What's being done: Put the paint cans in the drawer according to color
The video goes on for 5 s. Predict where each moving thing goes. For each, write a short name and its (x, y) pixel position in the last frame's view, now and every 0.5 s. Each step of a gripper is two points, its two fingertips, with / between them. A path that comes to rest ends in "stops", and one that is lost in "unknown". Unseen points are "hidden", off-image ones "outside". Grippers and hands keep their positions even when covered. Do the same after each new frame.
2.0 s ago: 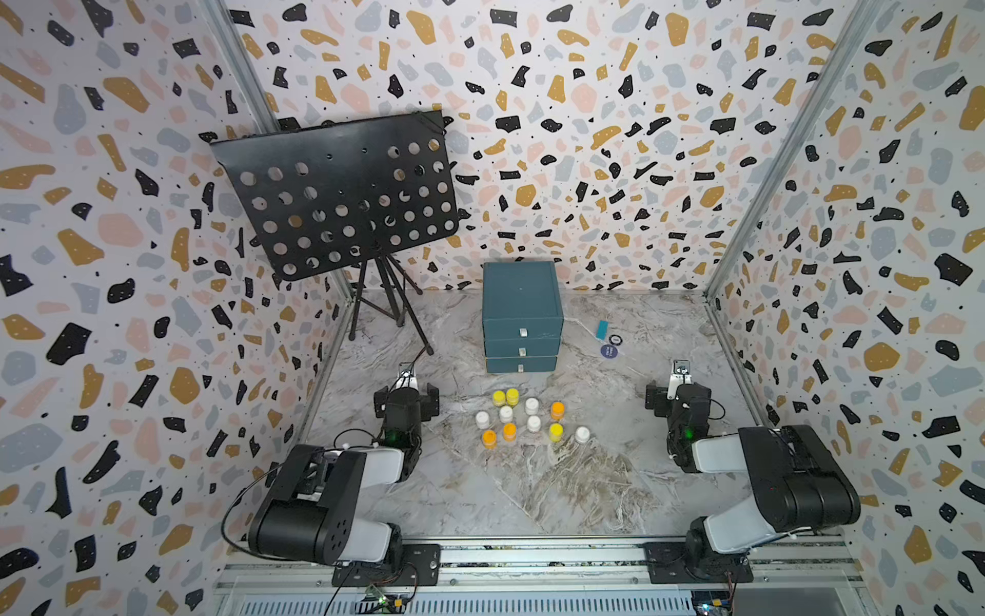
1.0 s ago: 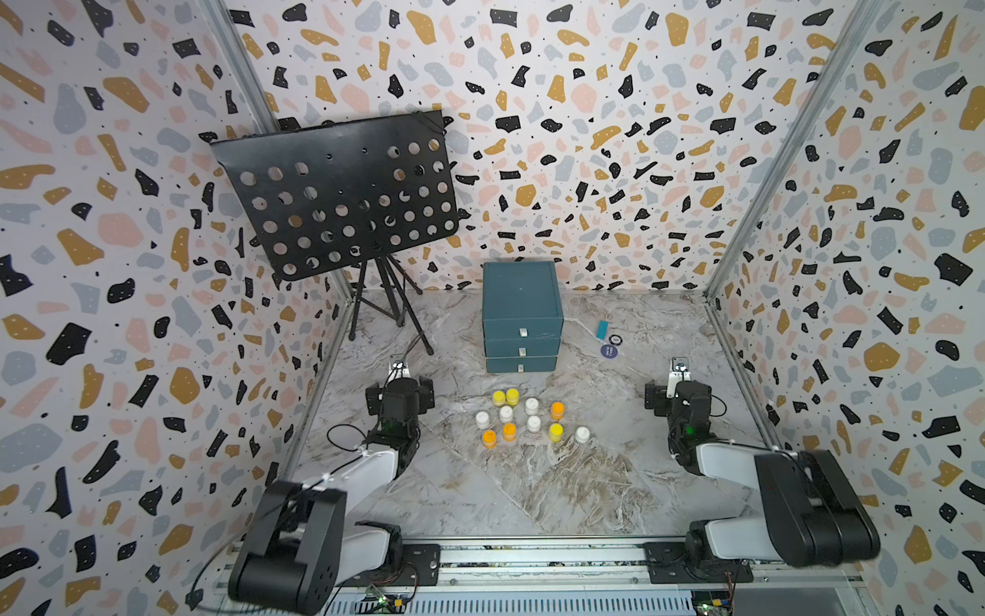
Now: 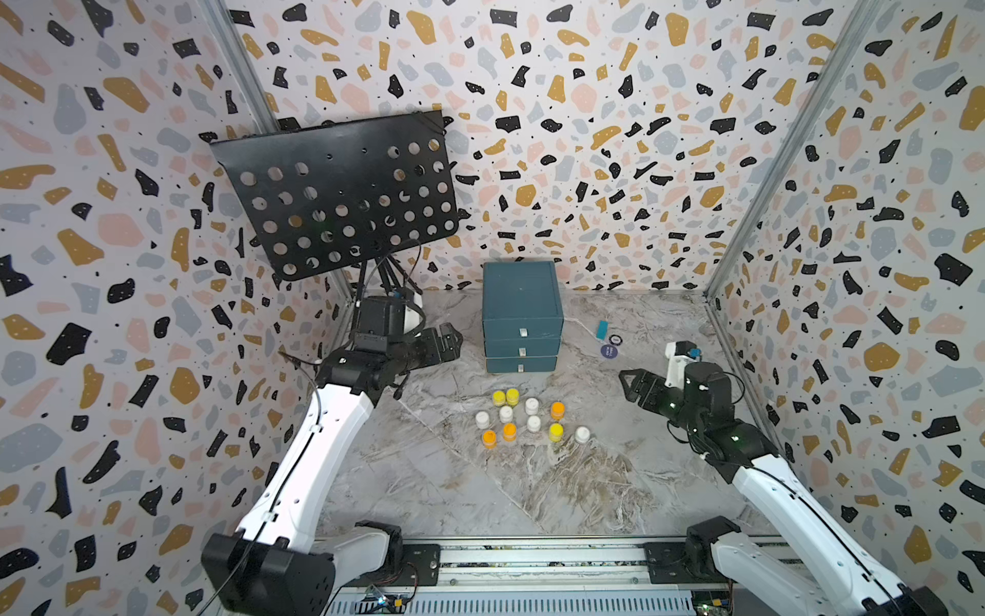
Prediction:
teal drawer: (522, 323) (522, 323) (523, 323) (527, 321) (531, 319) (536, 321) (545, 331) (552, 337) stops
left gripper: (451, 325)/(460, 353) (483, 303)/(489, 330) (492, 297)/(497, 322) (492, 297)/(497, 321) (491, 297)/(497, 321) (489, 298)/(495, 323) (488, 301)/(493, 327) (481, 304)/(486, 331) (472, 313)/(477, 343) stops
right gripper: (628, 397)/(620, 373) (567, 378)/(555, 354) (539, 361)/(528, 342) (541, 351)/(533, 334) (543, 341)/(537, 326) (547, 339)/(542, 326) (558, 352)/(553, 340) (573, 372)/(565, 354) (593, 406)/(585, 383) (593, 436)/(587, 415) (582, 441)/(578, 422)

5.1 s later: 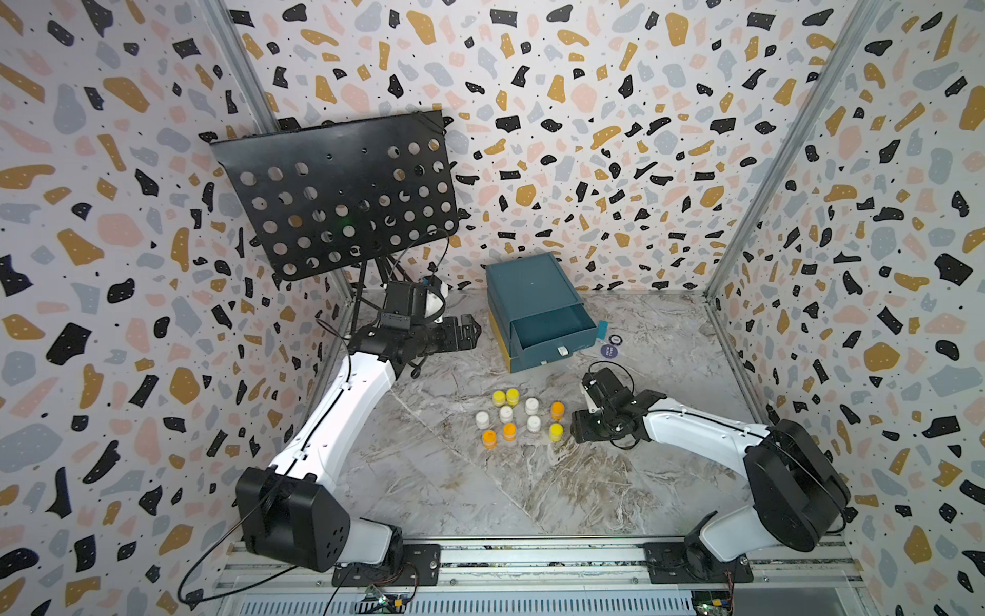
left gripper: (474, 316)/(477, 345) (473, 316)/(477, 345) (471, 316)/(476, 345) (473, 316)/(477, 345) (474, 319)/(477, 348) (474, 321)/(477, 352) (473, 322)/(477, 353) (471, 323)/(476, 353) (473, 327)/(476, 356) (475, 340)/(477, 369) (469, 344)/(474, 369)
right gripper: (579, 442)/(576, 423) (580, 442)/(578, 426) (585, 440)/(582, 423) (603, 396)/(596, 376) (594, 331)/(585, 311) (548, 333)/(542, 319) (536, 339)/(531, 324) (543, 349)/(536, 332) (556, 375)/(543, 354) (536, 410)/(522, 388) (516, 420)/(506, 399)

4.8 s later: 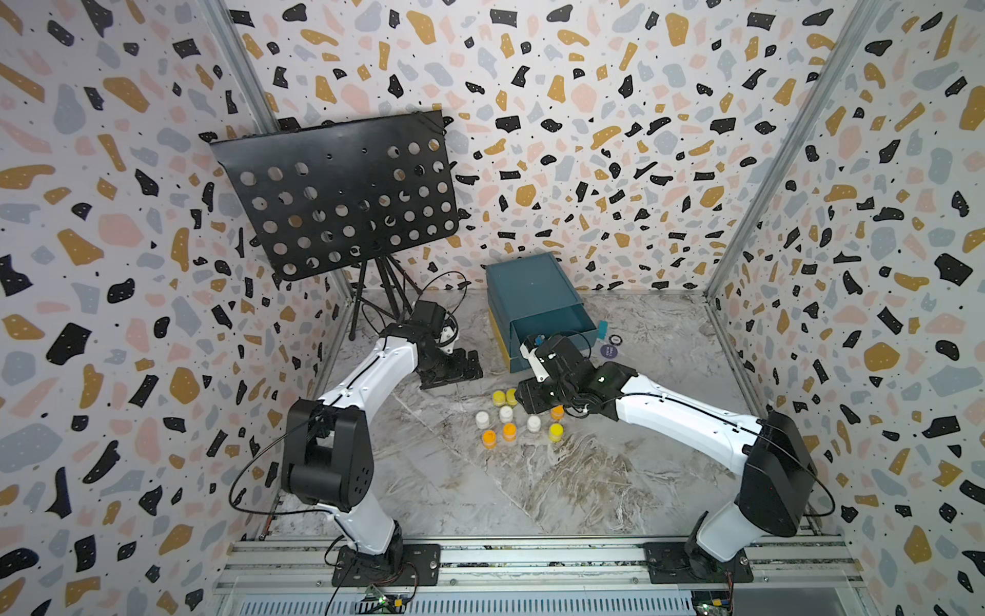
left gripper: (477, 351)/(482, 376) (456, 333)/(462, 359) (452, 330)/(459, 357) (449, 328)/(459, 356) (450, 327)/(460, 356) (451, 326)/(460, 356) (450, 319)/(460, 348) (472, 298)/(482, 323) (495, 284)/(504, 307) (496, 292)/(504, 315) (498, 299)/(505, 322)
right gripper: (528, 413)/(517, 391) (499, 431)/(489, 411) (485, 432)/(477, 412) (476, 433)/(468, 413) (476, 432)/(469, 414) (477, 431)/(469, 414) (495, 408)/(485, 390) (536, 372)/(526, 353) (561, 348)/(554, 330) (551, 348)/(544, 331) (541, 348)/(534, 332)

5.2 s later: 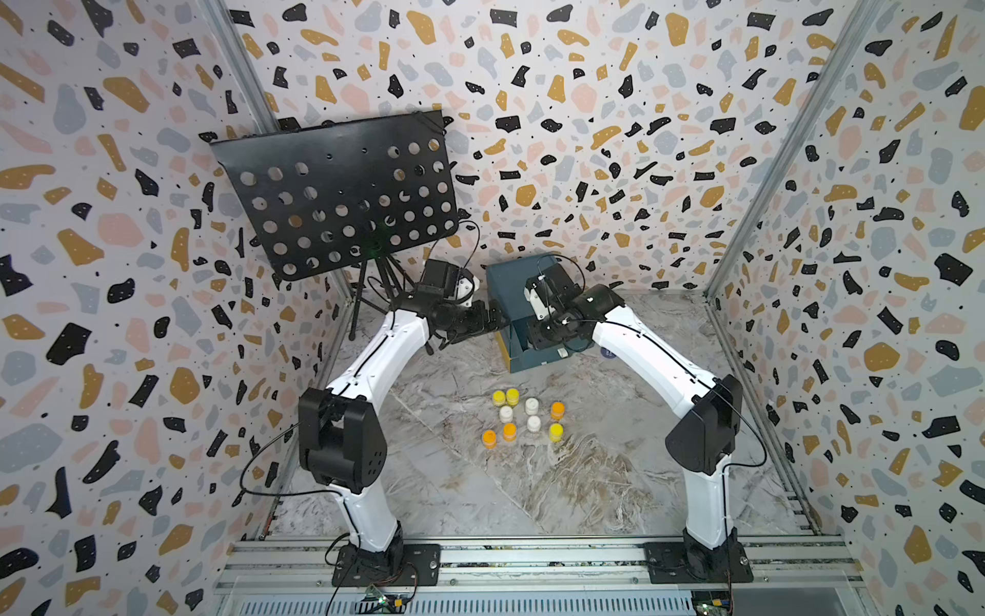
right gripper: (537, 348)/(531, 333) (531, 350)/(524, 333) (555, 355)/(547, 337) (561, 360)/(553, 342) (539, 346)/(532, 329) (541, 361)/(533, 343) (551, 386)/(540, 366) (560, 411)/(546, 390) (539, 434)/(526, 414) (537, 439)/(528, 419) (533, 440)/(525, 422)

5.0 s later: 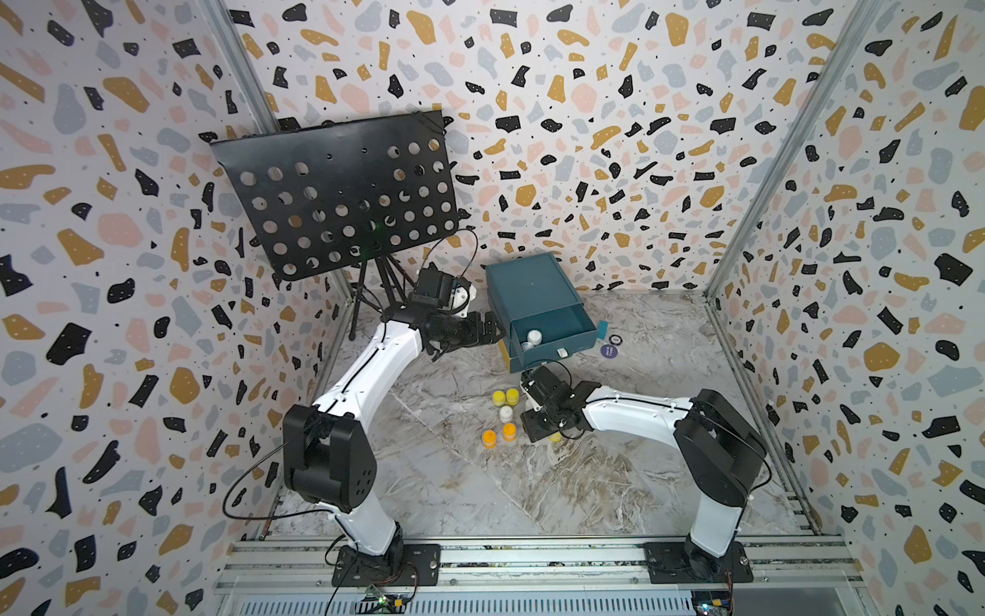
left gripper: (494, 313)/(499, 339) (493, 313)/(498, 340) (493, 309)/(498, 336) (500, 299)/(506, 325) (512, 290)/(519, 313) stops
right gripper: (532, 440)/(525, 422) (536, 438)/(527, 420) (555, 436)/(544, 416) (574, 402)/(562, 382) (579, 348)/(568, 331) (559, 342)/(551, 327) (561, 358)/(549, 341) (568, 380)/(551, 359) (555, 407)/(538, 385) (523, 431)/(512, 409) (509, 432)/(501, 411)

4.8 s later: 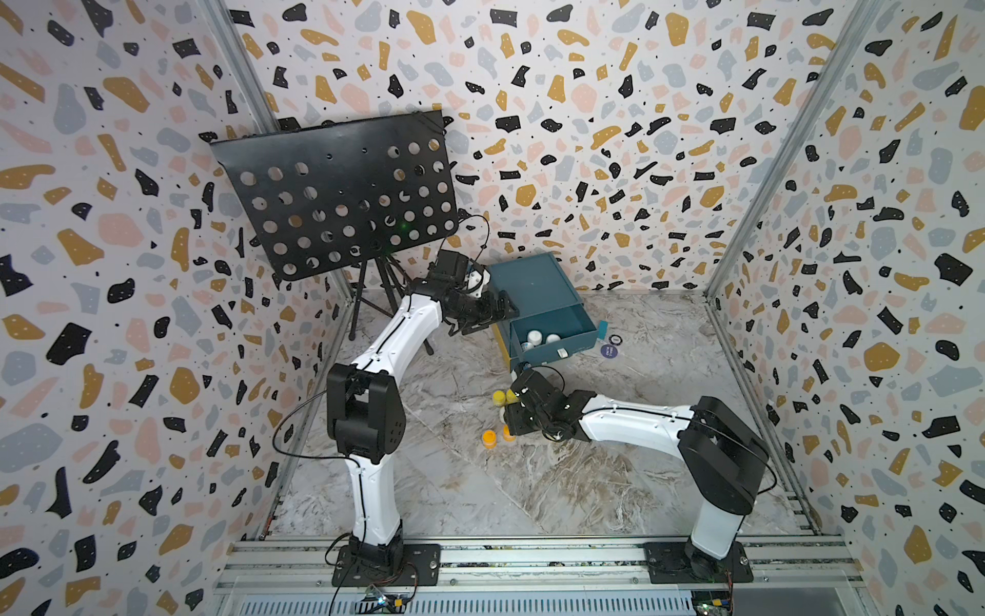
white paint can: (506, 414) hidden hidden hidden hidden hidden hidden hidden hidden (568, 336) (568, 336)
right gripper: (514, 433)/(505, 411) (502, 430)/(496, 410) (502, 430)/(496, 411) (505, 430)/(499, 411) (515, 421)/(507, 401) (540, 405)/(531, 382) (572, 359)/(567, 337) (573, 341)/(568, 324) (569, 340)/(564, 323) (574, 356)/(563, 336) (554, 396)/(543, 375)

